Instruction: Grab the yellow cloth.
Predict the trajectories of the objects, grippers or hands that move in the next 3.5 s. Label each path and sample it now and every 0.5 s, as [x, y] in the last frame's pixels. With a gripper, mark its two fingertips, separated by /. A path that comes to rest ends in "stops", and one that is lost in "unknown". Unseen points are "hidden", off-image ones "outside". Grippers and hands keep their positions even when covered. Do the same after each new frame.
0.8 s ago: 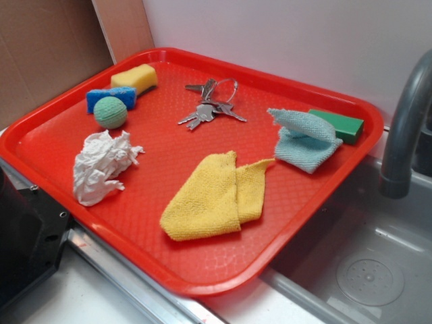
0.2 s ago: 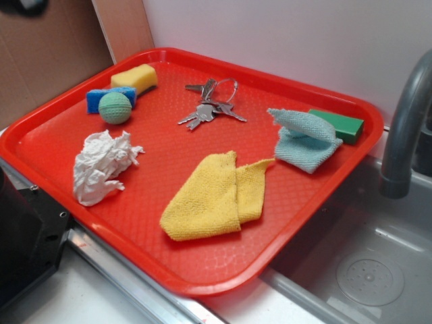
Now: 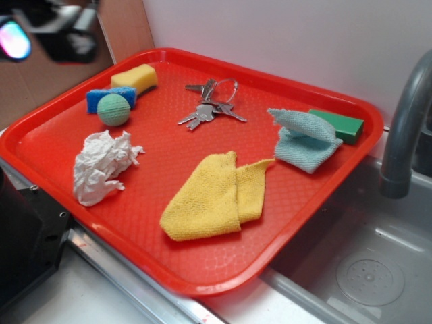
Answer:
yellow cloth: [214, 198] [214, 198] [214, 199] [210, 201] [196, 194] hidden hidden hidden
robot's right gripper: [40, 69]/[89, 73] [157, 116]/[218, 124] [196, 182]/[248, 197] [204, 195]/[240, 209] [200, 190]/[217, 199] [122, 70]/[135, 76] outside outside

